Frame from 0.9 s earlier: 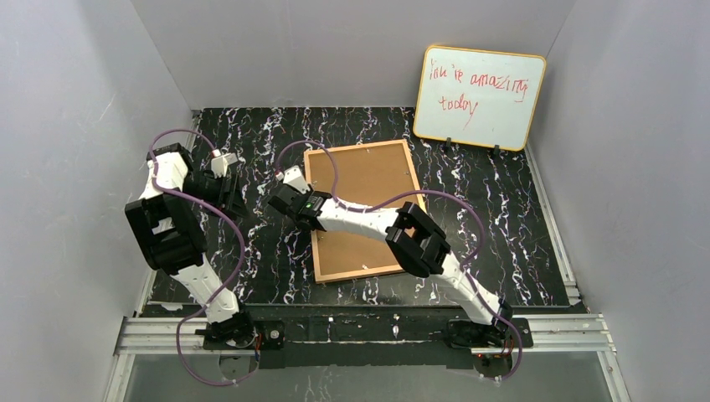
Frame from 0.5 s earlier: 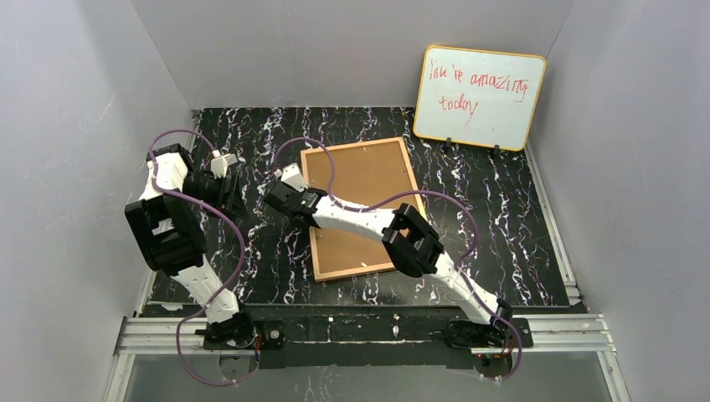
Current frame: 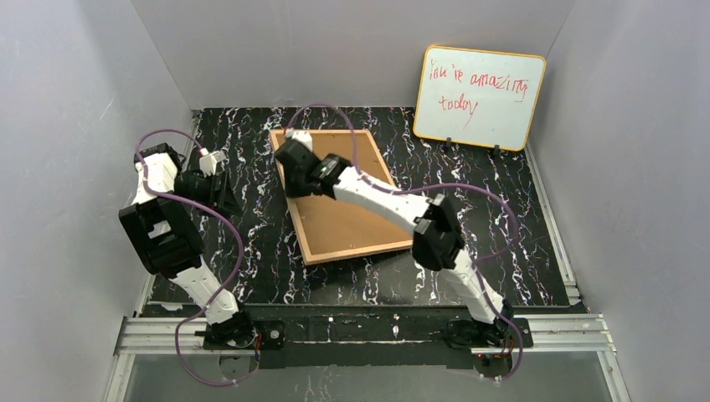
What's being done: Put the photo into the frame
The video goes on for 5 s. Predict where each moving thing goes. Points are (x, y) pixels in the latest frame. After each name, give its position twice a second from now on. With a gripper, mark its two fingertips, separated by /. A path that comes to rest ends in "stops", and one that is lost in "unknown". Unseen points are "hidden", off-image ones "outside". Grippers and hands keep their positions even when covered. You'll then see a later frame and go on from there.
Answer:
wooden picture frame with photo: (341, 190) (299, 178) (334, 170) (364, 172) (366, 186) (355, 198) (347, 205) stops
robot's left gripper: (234, 217)/(244, 214) (234, 198)/(244, 194) (300, 136)/(311, 139) (310, 168)/(321, 170) (282, 207)/(292, 208) (279, 224)/(288, 226) (278, 230)/(286, 232) (275, 232)/(286, 235) (255, 203)/(279, 201) (257, 202)/(281, 203) (260, 210)/(287, 213)
robot's right gripper: (289, 191)/(290, 191) (275, 145)/(276, 145) (335, 123)/(338, 133) (382, 127)/(393, 137) (401, 166)/(410, 171) (392, 192)/(399, 197) (382, 198)/(397, 208) (391, 189)/(416, 199) (455, 185)/(484, 195) (476, 200)/(505, 211) (470, 194)/(499, 204)

